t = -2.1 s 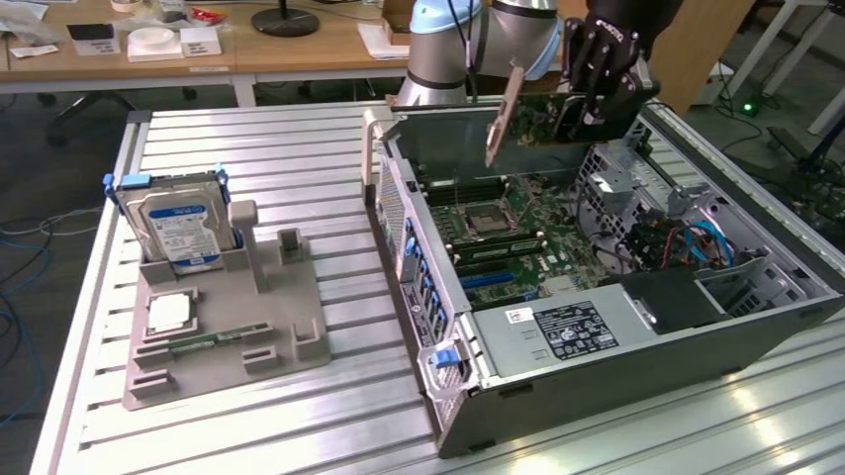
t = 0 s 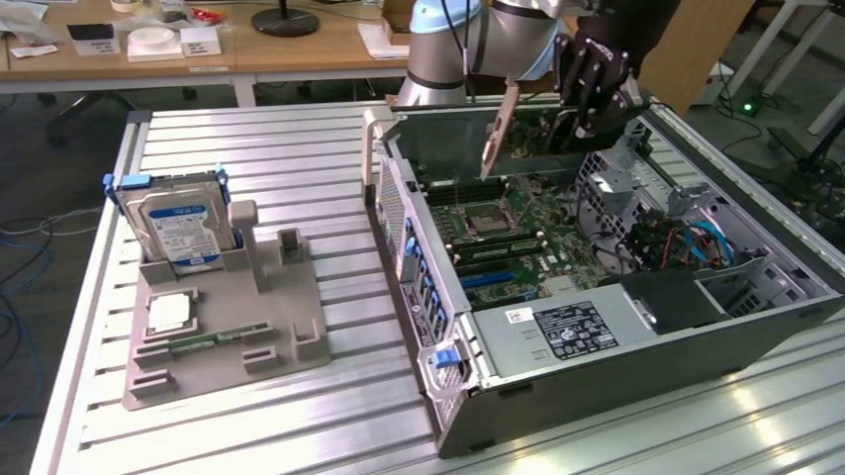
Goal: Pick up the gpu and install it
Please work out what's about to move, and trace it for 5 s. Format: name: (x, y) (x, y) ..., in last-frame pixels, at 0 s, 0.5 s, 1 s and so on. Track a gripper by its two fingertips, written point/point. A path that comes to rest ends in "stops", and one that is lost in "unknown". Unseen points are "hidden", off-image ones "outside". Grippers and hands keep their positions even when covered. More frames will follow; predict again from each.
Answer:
green graphics card with metal bracket: (551, 132) (539, 139) (528, 146) (522, 153) (515, 161) (513, 169) (511, 177) (509, 183) (506, 189) (503, 194) (500, 199)
gripper: (560, 139)/(568, 150) (546, 147)/(553, 158) (541, 154)/(548, 165) (538, 161)/(545, 172) (530, 167)/(536, 179) (528, 175)/(534, 186) (527, 183)/(533, 194) (525, 189)/(531, 200) (523, 195)/(529, 206) (521, 199)/(527, 210) (519, 204)/(525, 215)

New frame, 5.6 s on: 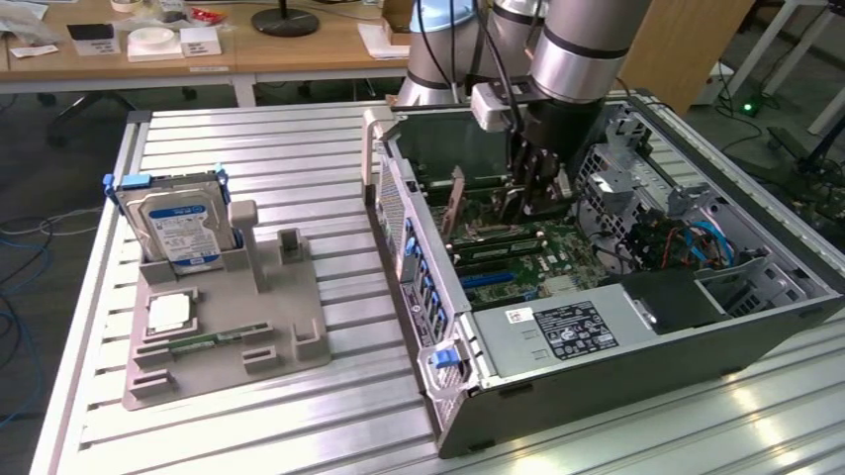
green graphics card with metal bracket: (496, 206) (495, 212) (493, 217) (491, 223) (489, 229) (488, 234) (486, 239) (485, 243) (483, 248) (480, 251) (477, 253)
gripper: (515, 211)/(521, 222) (511, 216)/(517, 228) (509, 222)/(515, 233) (509, 228)/(515, 240) (509, 234)/(514, 245) (506, 238)/(511, 250) (505, 244)/(511, 255) (505, 247)/(510, 259) (505, 251)/(510, 262) (502, 254)/(507, 266) (500, 257)/(505, 269)

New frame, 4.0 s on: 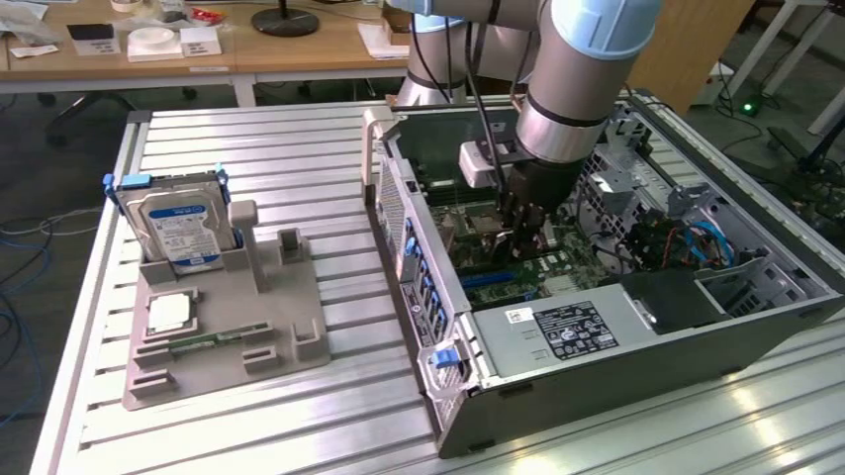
green graphics card with metal bracket: (483, 248) (480, 251) (477, 253) (474, 255) stops
gripper: (505, 251)/(510, 262) (502, 254)/(507, 266) (500, 257)/(505, 269) (497, 258)/(502, 270) stops

